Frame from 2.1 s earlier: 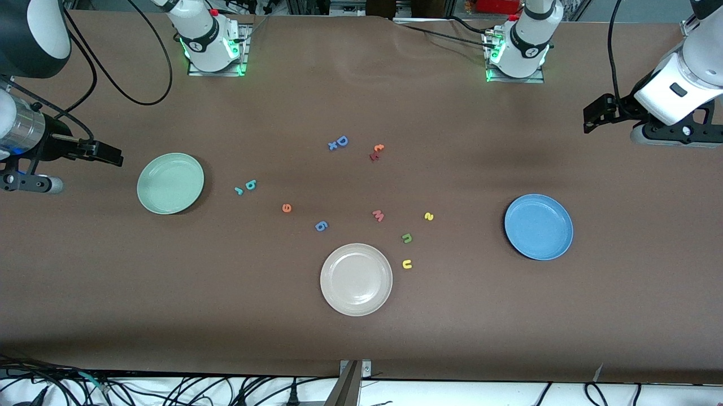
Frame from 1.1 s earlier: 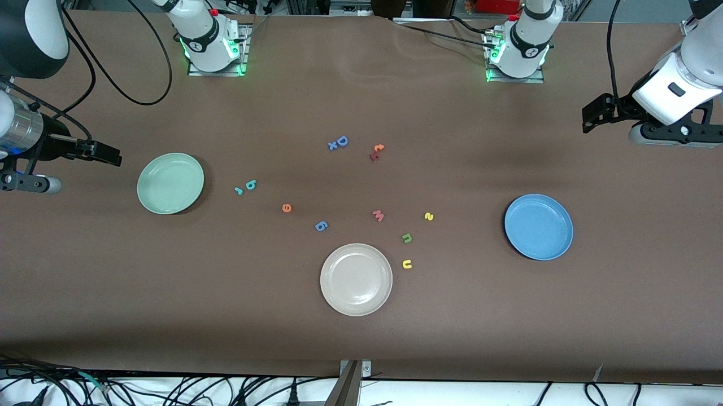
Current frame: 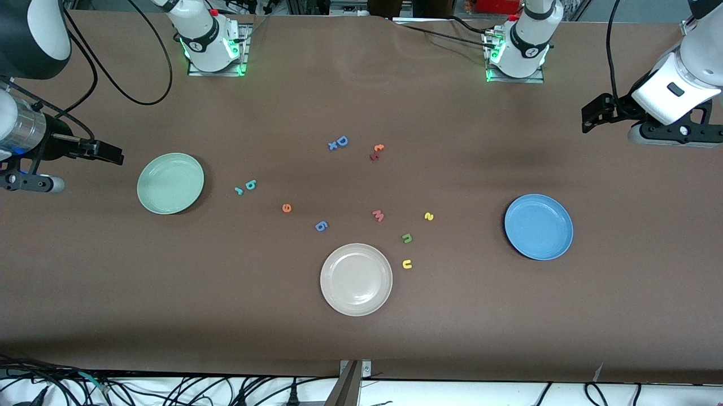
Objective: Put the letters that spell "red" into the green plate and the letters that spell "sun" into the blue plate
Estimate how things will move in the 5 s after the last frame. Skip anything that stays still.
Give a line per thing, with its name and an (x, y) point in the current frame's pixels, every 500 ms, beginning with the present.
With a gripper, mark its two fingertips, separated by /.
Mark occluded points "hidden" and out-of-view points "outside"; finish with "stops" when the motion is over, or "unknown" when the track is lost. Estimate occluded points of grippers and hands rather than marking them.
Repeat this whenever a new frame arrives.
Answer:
robot's left gripper: (585, 128)/(630, 131) (585, 128)/(630, 131) (585, 128)/(630, 131) (585, 128)/(630, 131) (585, 128)/(630, 131) (585, 128)/(630, 131) (585, 128)/(630, 131) (585, 128)/(630, 131) (571, 132)/(616, 137) (512, 162)/(550, 171) (447, 222)/(479, 232)
robot's right gripper: (79, 155)/(121, 161) (80, 155)/(121, 160) (81, 152)/(122, 158) (82, 152)/(124, 157) (82, 152)/(124, 157) (82, 152)/(124, 157) (83, 152)/(124, 157) (90, 152)/(132, 156) (96, 154)/(137, 157) (140, 176)/(176, 182) (194, 182)/(225, 191)

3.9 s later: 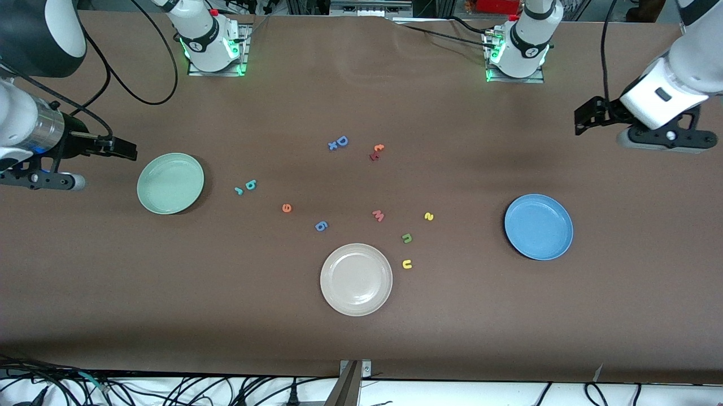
robot's left gripper: (576, 131)/(621, 135) (517, 157)/(556, 166) (452, 216)/(484, 227) (423, 246)/(453, 260) (405, 260)/(432, 275) (392, 250)/(415, 267) (399, 261)/(407, 267) (408, 263)/(416, 269) (468, 246)/(478, 251) (517, 233)/(526, 237) (520, 228)/(538, 237)
robot's right gripper: (93, 153)/(135, 157) (133, 174)/(170, 179) (191, 181)/(222, 190) (224, 183)/(251, 193) (242, 181)/(264, 193) (245, 180)/(261, 188) (246, 181)/(261, 189) (249, 183)/(257, 187) (249, 184)/(256, 188) (215, 178)/(224, 182) (155, 180)/(164, 182)

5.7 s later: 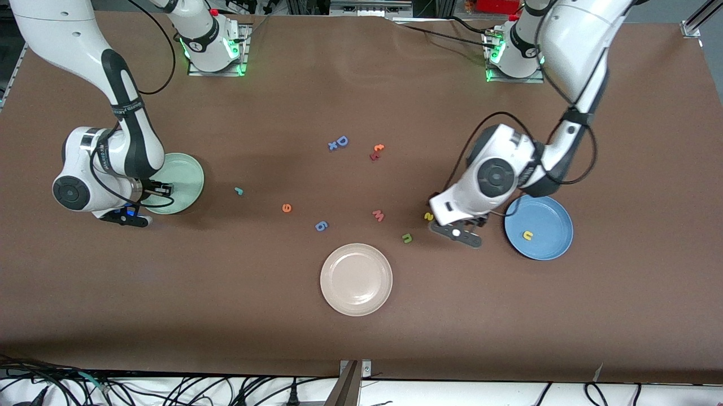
yellow letter s: (428, 217) hidden hidden hidden hidden hidden hidden hidden hidden (537, 218) (537, 218)
robot's left gripper: (437, 209)/(467, 221) (418, 214)/(446, 222) (418, 212)/(442, 218) (422, 214)/(433, 216) (430, 213)/(438, 215) (483, 211)/(493, 213) (521, 214)/(530, 217) (533, 212)/(548, 219) (503, 213)/(532, 228) (451, 221)/(481, 235) (409, 226)/(435, 243)
robot's right gripper: (155, 184)/(170, 186) (170, 182)/(200, 189) (207, 182)/(231, 191) (223, 186)/(240, 194) (226, 187)/(243, 195) (227, 185)/(243, 192) (229, 185)/(245, 193) stops

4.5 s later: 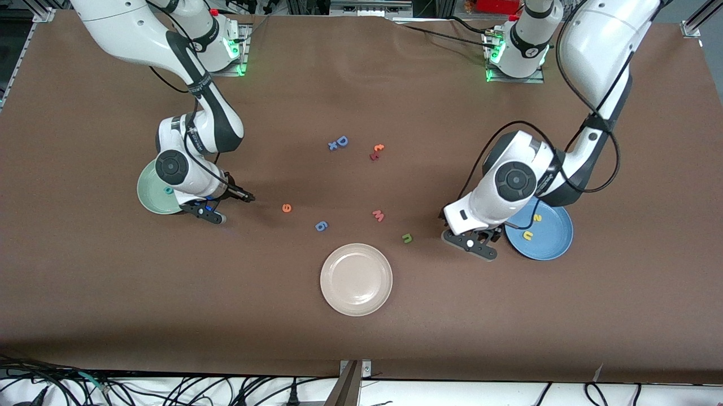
robot's left gripper: (447, 222)/(477, 236) (407, 227)/(432, 244) (403, 228)/(421, 244) (402, 228)/(415, 240) (404, 229)/(414, 239) (411, 237)/(417, 243) (464, 239)/(471, 245) (521, 224)/(528, 229) (559, 228)/(567, 233) (543, 222)/(565, 238) (537, 205)/(568, 225)
robot's right gripper: (233, 190)/(248, 197) (233, 190)/(247, 196) (236, 192)/(243, 195) (233, 189)/(240, 192) (185, 190)/(193, 192) (171, 187)/(181, 189) (165, 186)/(193, 192) (209, 187)/(237, 197) (247, 196)/(275, 203) (272, 205)/(299, 211) (276, 206)/(296, 210)

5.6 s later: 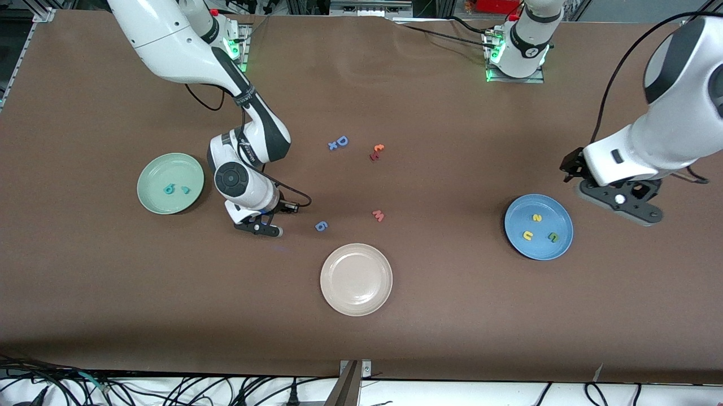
robot's left gripper: (568, 178)/(610, 197) (593, 184)/(637, 198) (591, 172)/(635, 176) (575, 138)/(619, 142) (580, 138)/(625, 141) (578, 146)/(622, 148) stops
robot's right gripper: (281, 208)/(290, 210) (259, 202)/(268, 204) (189, 189)/(199, 190) (168, 173)/(177, 173) (168, 170)/(180, 171) (156, 173)/(180, 174) (118, 182)/(154, 182) (91, 172)/(131, 171) (91, 170)/(131, 170) (87, 173)/(130, 172) (103, 174)/(143, 175)

